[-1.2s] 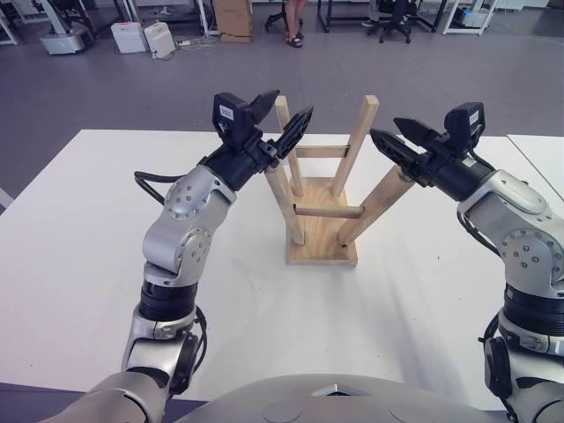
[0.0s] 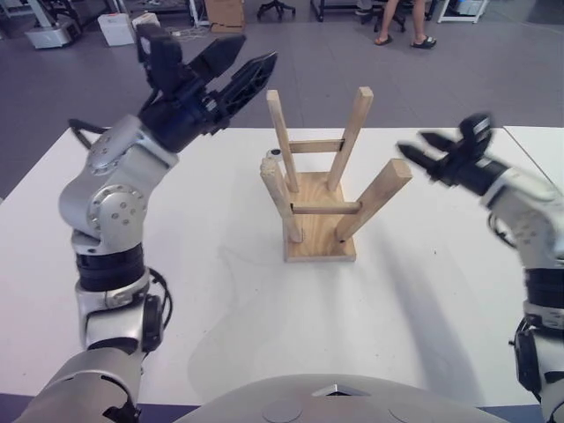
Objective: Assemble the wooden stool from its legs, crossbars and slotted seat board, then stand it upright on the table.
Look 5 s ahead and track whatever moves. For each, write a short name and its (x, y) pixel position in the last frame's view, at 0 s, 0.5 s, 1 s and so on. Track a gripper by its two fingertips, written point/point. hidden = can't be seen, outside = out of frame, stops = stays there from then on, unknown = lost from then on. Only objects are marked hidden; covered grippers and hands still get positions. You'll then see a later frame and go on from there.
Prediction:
wooden stool: (324, 189) (307, 201) (295, 209) (306, 197) (317, 186) (320, 194) (321, 200) (321, 194) (321, 197) (323, 238) (318, 247)
left gripper: (245, 36)/(277, 53) (236, 149)/(257, 171) (227, 239)/(241, 263) (222, 236)/(244, 247) (217, 232)/(246, 231) (231, 234)/(249, 248) (244, 231)/(254, 256) (252, 219)/(261, 238) (253, 211)/(262, 221) (229, 219)/(239, 209) (207, 180)/(210, 160)
right gripper: (419, 133)/(396, 144) (391, 168)/(373, 179) (372, 197)/(357, 209) (387, 207)/(369, 216) (402, 216)/(381, 223) (405, 225)/(392, 242) (402, 225)/(394, 247) (393, 211)/(384, 228) (391, 202)/(382, 212) (418, 214)/(409, 204) (429, 181)/(437, 165)

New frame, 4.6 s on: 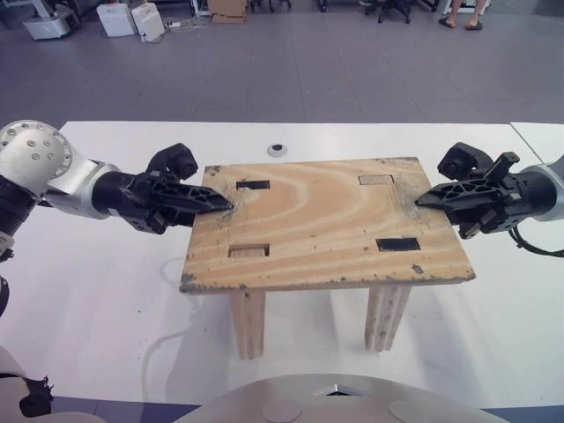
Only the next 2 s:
left gripper: (225, 220)/(234, 206) (203, 170)/(204, 149) (167, 171)/(201, 174) (165, 167)/(207, 169) (154, 159)/(196, 160)
right gripper: (424, 216)/(414, 203) (430, 172)/(443, 156) (485, 182)/(461, 172) (516, 189)/(489, 180) (507, 181)/(478, 173)

